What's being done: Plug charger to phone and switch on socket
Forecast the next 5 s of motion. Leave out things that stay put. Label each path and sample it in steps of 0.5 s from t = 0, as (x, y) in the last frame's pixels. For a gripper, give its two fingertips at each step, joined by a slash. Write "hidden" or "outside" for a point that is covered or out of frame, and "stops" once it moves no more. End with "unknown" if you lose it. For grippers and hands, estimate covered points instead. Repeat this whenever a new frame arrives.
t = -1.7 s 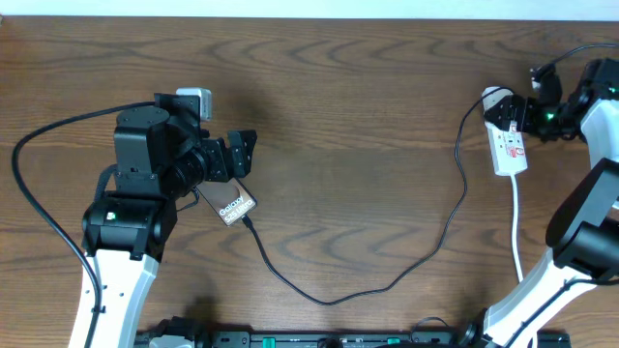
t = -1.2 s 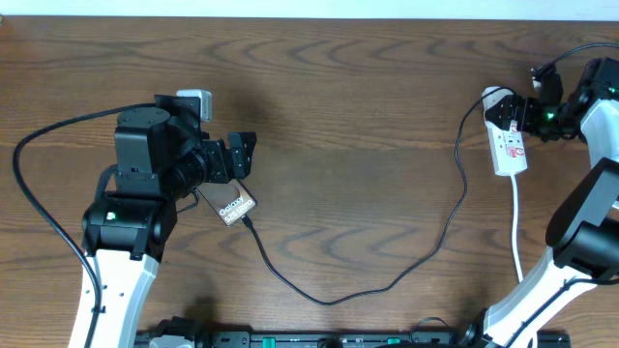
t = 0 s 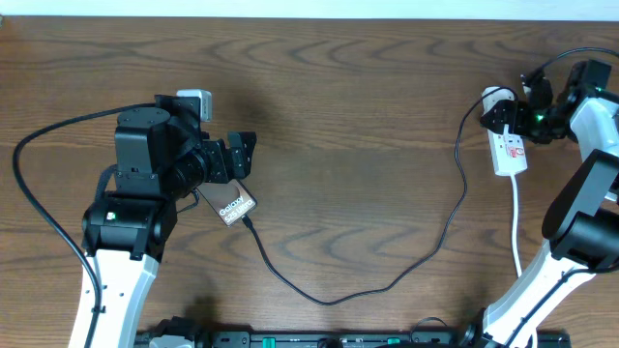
robot's left gripper: (211, 133)/(255, 136) (211, 137)/(255, 138) (211, 137)/(255, 138) (211, 137)/(255, 138) (211, 137)/(255, 139) (211, 137)/(255, 139) (211, 138)/(255, 139) (199, 138)/(245, 141) (188, 154)/(237, 166) (176, 179)/(225, 191) (181, 193)/(227, 199)
robot's right gripper: (482, 120)/(512, 128) (479, 119)/(512, 128) (480, 117)/(514, 129) (505, 114)/(545, 128) (524, 108)/(568, 130) stops

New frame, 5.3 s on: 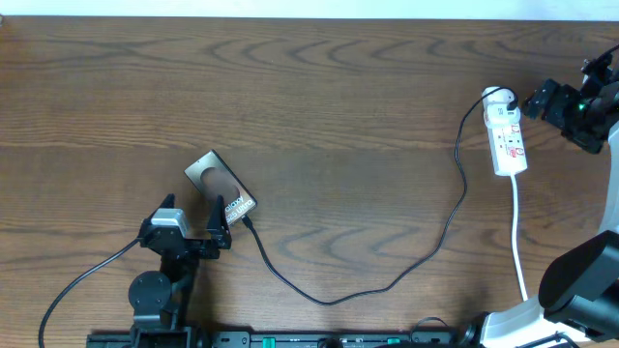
robot's right gripper: (525, 106)/(567, 130) (525, 106)/(567, 130) (525, 105)/(567, 130) (525, 106)/(567, 131) (479, 81)/(525, 93) (442, 149)/(491, 146) (438, 200)/(487, 197) (447, 202)/(499, 202) (453, 198)/(507, 198) stops

